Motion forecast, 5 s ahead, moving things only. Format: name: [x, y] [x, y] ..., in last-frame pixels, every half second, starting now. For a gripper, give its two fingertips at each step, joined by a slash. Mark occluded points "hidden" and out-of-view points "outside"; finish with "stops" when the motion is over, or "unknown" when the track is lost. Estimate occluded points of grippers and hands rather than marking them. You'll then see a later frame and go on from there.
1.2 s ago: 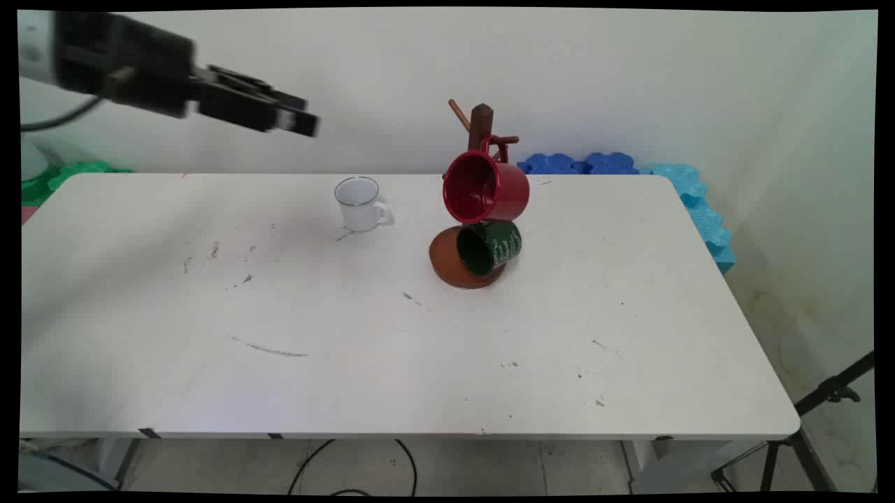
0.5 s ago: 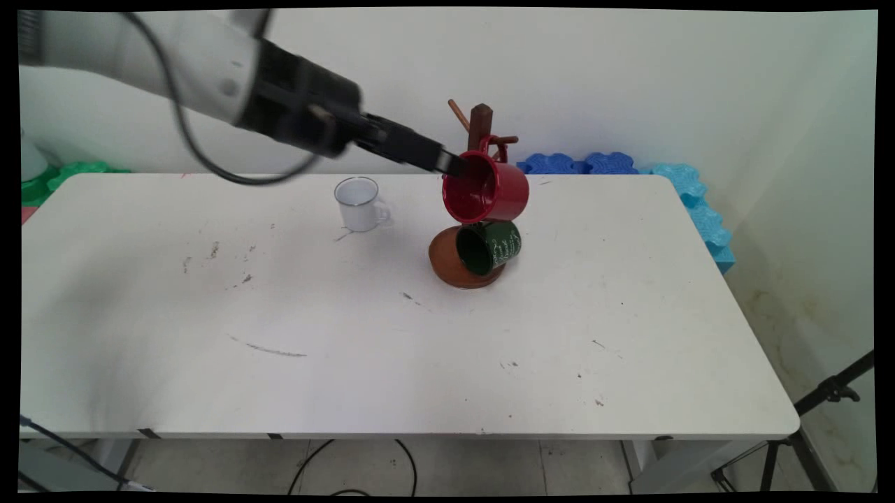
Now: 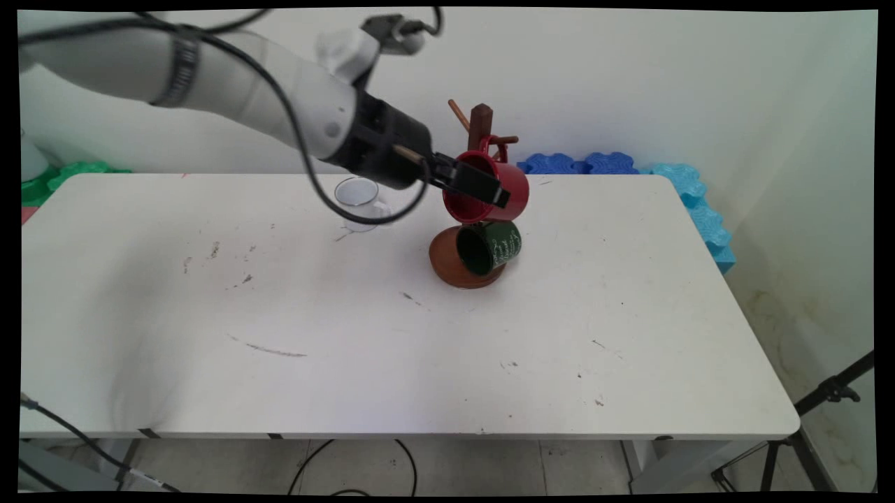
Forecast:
red mug: [487, 186] [487, 186] [487, 186] [489, 187] [492, 189] [490, 190] [488, 191] [440, 187] [369, 186] [298, 201] [275, 234]
black two-finger gripper: [506, 200]/[487, 182] [526, 209]/[500, 187] [531, 211]/[503, 188] [528, 210]/[508, 193] [523, 208]/[513, 198] [520, 208]/[511, 198] [518, 208]/[509, 198] [456, 208]/[450, 198] [371, 213]/[368, 201] [293, 232]/[293, 219] [265, 265]/[267, 252]

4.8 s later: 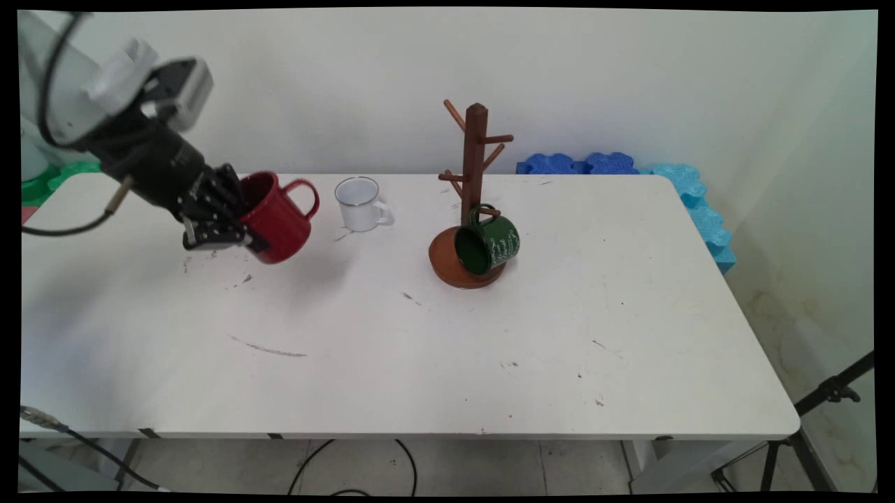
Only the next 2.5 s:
red mug: [273, 217] [279, 257] [291, 283] [302, 297] [306, 306] [309, 310]
black two-finger gripper: [266, 247]/[267, 235] [267, 287]/[269, 275] [279, 313]/[282, 300] [288, 331]/[291, 310] [290, 345]/[296, 306] [291, 352]/[298, 305]

